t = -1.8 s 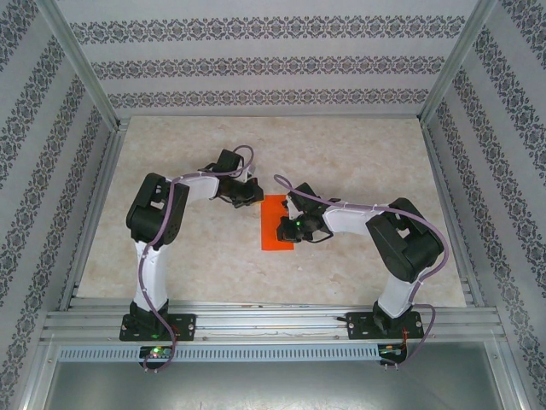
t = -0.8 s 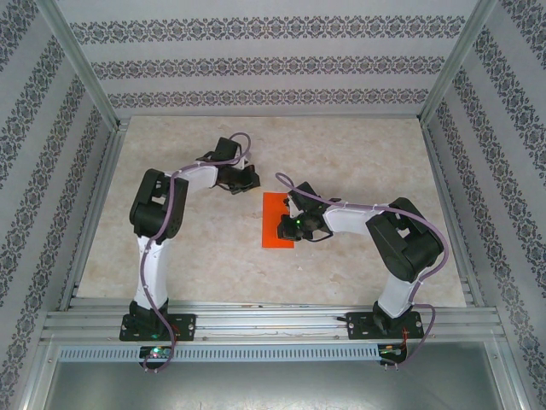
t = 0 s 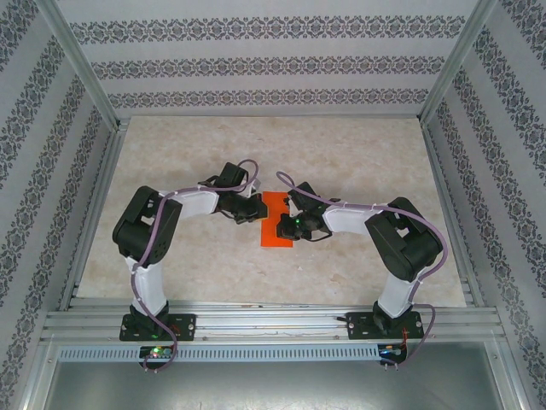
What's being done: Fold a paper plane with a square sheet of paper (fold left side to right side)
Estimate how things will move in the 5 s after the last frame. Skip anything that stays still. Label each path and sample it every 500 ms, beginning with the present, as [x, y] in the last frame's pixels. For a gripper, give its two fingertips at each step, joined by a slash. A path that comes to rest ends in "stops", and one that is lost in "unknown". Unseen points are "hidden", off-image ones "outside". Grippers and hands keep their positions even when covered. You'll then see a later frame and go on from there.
robot's left gripper: [268, 217]/[268, 217] [267, 218]/[267, 218] [266, 219]/[267, 219] [267, 219]/[267, 219] [267, 219]/[267, 219] [267, 219]/[267, 219] [267, 219]/[267, 219] [267, 219]/[267, 219] [266, 219]/[266, 219] [259, 207]/[267, 208] [283, 240]/[295, 254]
robot's right gripper: [279, 235]/[279, 235] [278, 235]/[278, 235] [282, 216]/[290, 219] [286, 237]/[294, 240] [284, 239]/[292, 242] [281, 232]/[288, 236] [283, 226]/[289, 231] [284, 217]/[289, 220] [287, 217]/[288, 218] stops

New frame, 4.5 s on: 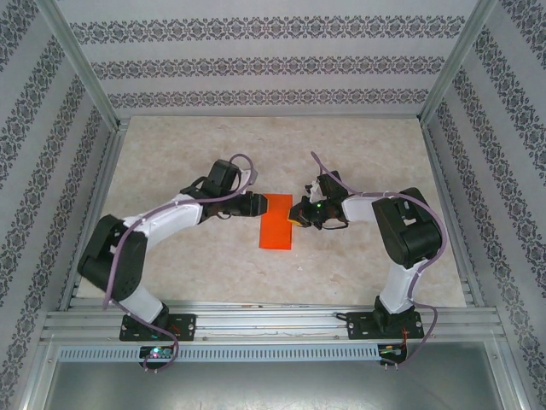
robot's left gripper: [259, 207]/[267, 208] [283, 239]/[296, 254] [284, 235]/[294, 253] [286, 240]/[287, 242] [288, 234]/[288, 234] [280, 230]/[280, 230] [277, 232]/[277, 232] [274, 229]/[275, 229] [270, 228]/[270, 228] stops
robot's right gripper: [288, 219]/[288, 219] [288, 220]/[288, 220] [288, 220]/[288, 220] [289, 220]/[289, 220] [294, 202]/[299, 206] [309, 224]/[309, 224] [285, 245]/[285, 245] [286, 247]/[286, 247] stops

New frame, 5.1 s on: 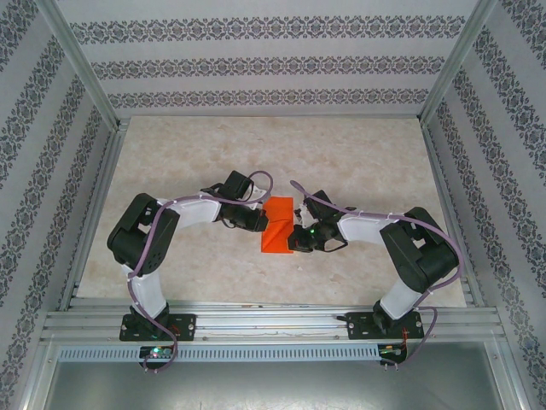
robot's left gripper: [266, 227]/[267, 227] [266, 226]/[266, 226] [266, 228]/[266, 228] [267, 227]/[267, 227] [267, 227]/[267, 227] [267, 227]/[267, 227] [267, 227]/[267, 227] [268, 226]/[268, 226] [264, 215]/[269, 217] [265, 229]/[266, 229] [272, 240]/[273, 240]
robot's right gripper: [289, 248]/[289, 248] [290, 248]/[290, 248] [290, 248]/[290, 248] [284, 234]/[284, 234] [274, 231]/[274, 231] [273, 230]/[273, 230] [275, 232]/[275, 232] [277, 234]/[277, 234] stops

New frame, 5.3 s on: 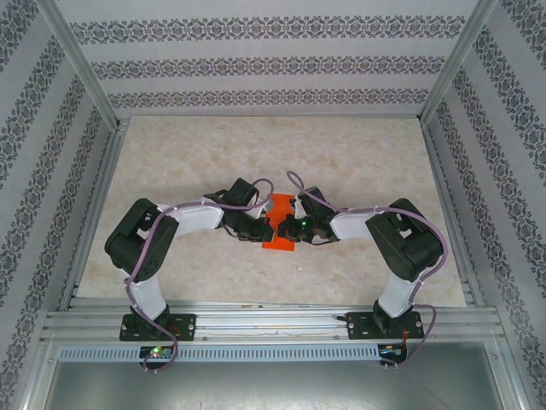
robot's right gripper: [278, 235]/[278, 235] [278, 235]/[278, 235] [278, 235]/[278, 235] [278, 235]/[278, 235] [277, 234]/[277, 234] [273, 232]/[273, 232] [275, 233]/[275, 233] [282, 228]/[282, 228] [293, 220]/[293, 220] [296, 212]/[296, 212] [282, 225]/[282, 225]

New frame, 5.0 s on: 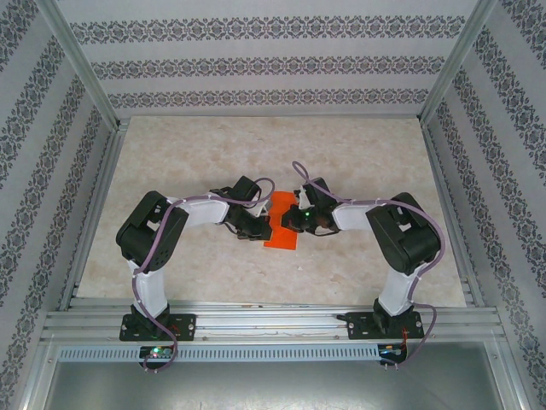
robot's left gripper: [269, 240]/[269, 240] [269, 240]/[269, 240] [274, 240]/[274, 240] [279, 235]/[279, 235] [276, 237]/[276, 237] [274, 239]/[274, 239] [268, 243]/[268, 243] [265, 244]/[265, 244] [259, 247]/[259, 247] [272, 235]/[272, 235] [271, 240]/[271, 240]

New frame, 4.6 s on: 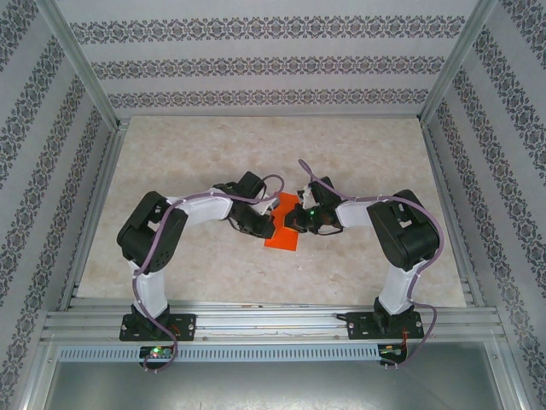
robot's left gripper: [272, 237]/[272, 237] [271, 240]/[271, 240] [271, 240]/[271, 240] [277, 234]/[278, 234] [281, 237]/[281, 237] [274, 242]/[274, 242] [257, 247]/[260, 248] [261, 225]/[271, 226] [275, 222]/[277, 222] stops
robot's right gripper: [285, 226]/[285, 226] [285, 225]/[285, 225] [288, 224]/[288, 224] [289, 225]/[289, 225] [288, 225]/[288, 225] [288, 225]/[288, 225] [287, 224]/[289, 225] [293, 204]/[305, 211] [302, 215]/[316, 223] [298, 215]/[309, 223] [298, 215]/[309, 223]

